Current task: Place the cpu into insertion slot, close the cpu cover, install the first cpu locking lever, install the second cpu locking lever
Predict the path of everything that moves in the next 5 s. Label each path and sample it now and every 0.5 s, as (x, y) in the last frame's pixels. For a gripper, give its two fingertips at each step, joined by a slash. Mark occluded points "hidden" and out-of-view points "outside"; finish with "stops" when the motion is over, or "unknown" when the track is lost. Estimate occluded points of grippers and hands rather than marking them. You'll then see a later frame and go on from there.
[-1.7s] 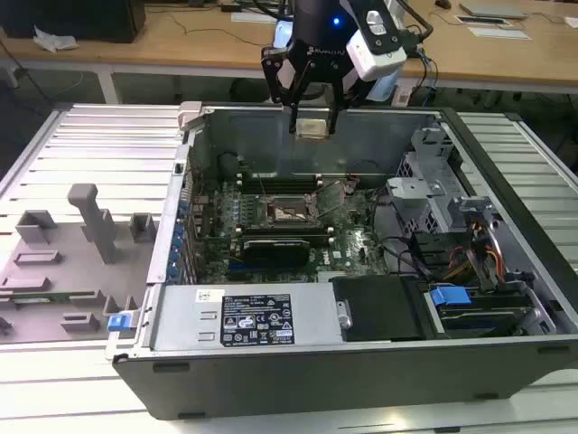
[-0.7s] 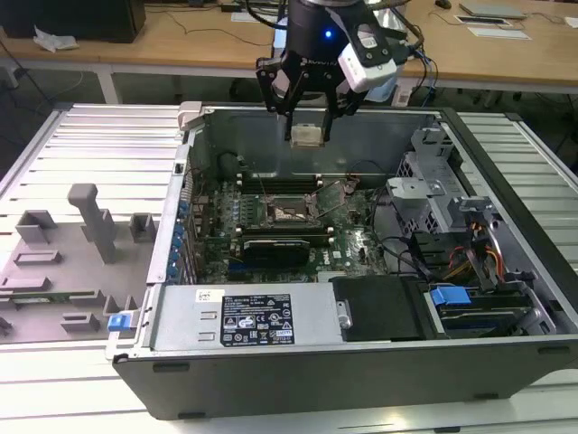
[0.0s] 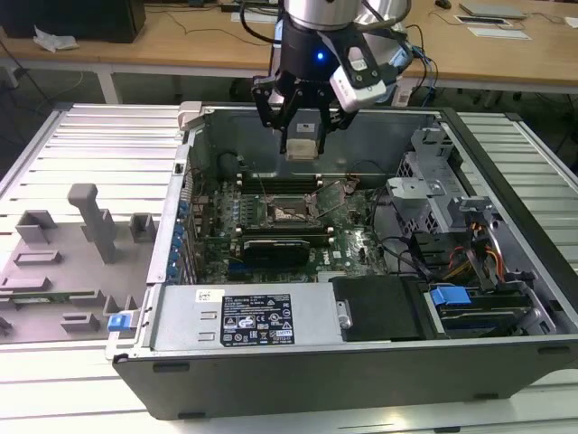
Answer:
silver CPU chip: (302, 150) (302, 156) (302, 160) (302, 161) (303, 162) (303, 164) (304, 166) (304, 169) (305, 171) stops
gripper: (316, 151)/(285, 150) (316, 159)/(286, 156) (317, 162)/(287, 157) (318, 164)/(289, 157) (319, 166)/(291, 156) (320, 169)/(294, 157) (319, 173)/(296, 158) (319, 176)/(298, 160) (318, 180)/(301, 163) (317, 184)/(302, 165) (315, 188)/(305, 169)

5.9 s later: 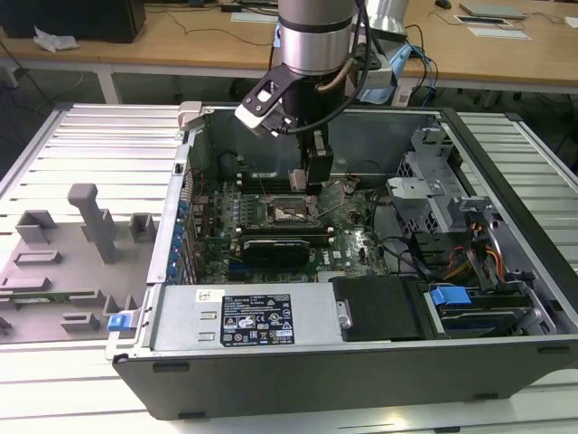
silver CPU chip: (306, 180) (305, 183) (303, 186) (302, 189) (300, 191) (300, 193) (300, 194) (298, 197) (296, 199) (294, 202) (292, 204)
gripper: (313, 192)/(308, 172) (311, 195)/(309, 174) (308, 197)/(307, 177) (306, 199)/(305, 179) (305, 204)/(303, 184) (305, 206)/(303, 187) (304, 207)/(302, 188) (304, 210)/(301, 191) (302, 211)/(299, 192) (299, 214)/(296, 195) (297, 214)/(294, 196)

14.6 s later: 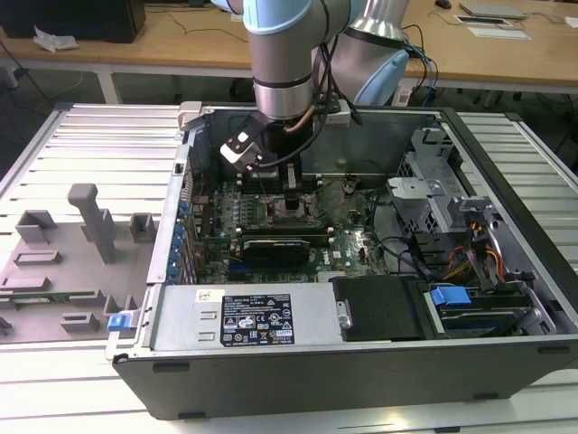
gripper: (293, 207)/(293, 207) (287, 207)/(286, 207) (291, 207)/(291, 207) (293, 201)/(293, 201) (294, 190)/(294, 190) (295, 188)/(295, 187) (295, 188)/(295, 187) (295, 188)/(295, 187) (295, 187)/(295, 187) (299, 187)/(299, 187) (309, 187)/(309, 187)

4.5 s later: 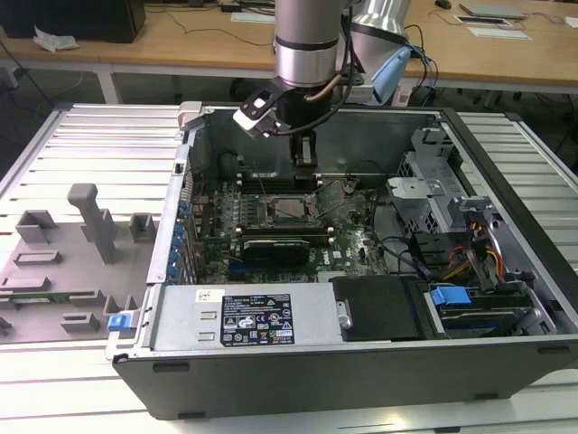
gripper: (299, 187)/(299, 187) (309, 187)/(309, 187) (315, 186)/(315, 186) (319, 184)/(319, 184) (341, 184)/(341, 184) (352, 184)/(352, 184) (356, 187)/(356, 187) (355, 193)/(355, 193) (354, 195)/(354, 195) (347, 195)/(347, 195) (342, 195)/(342, 194)

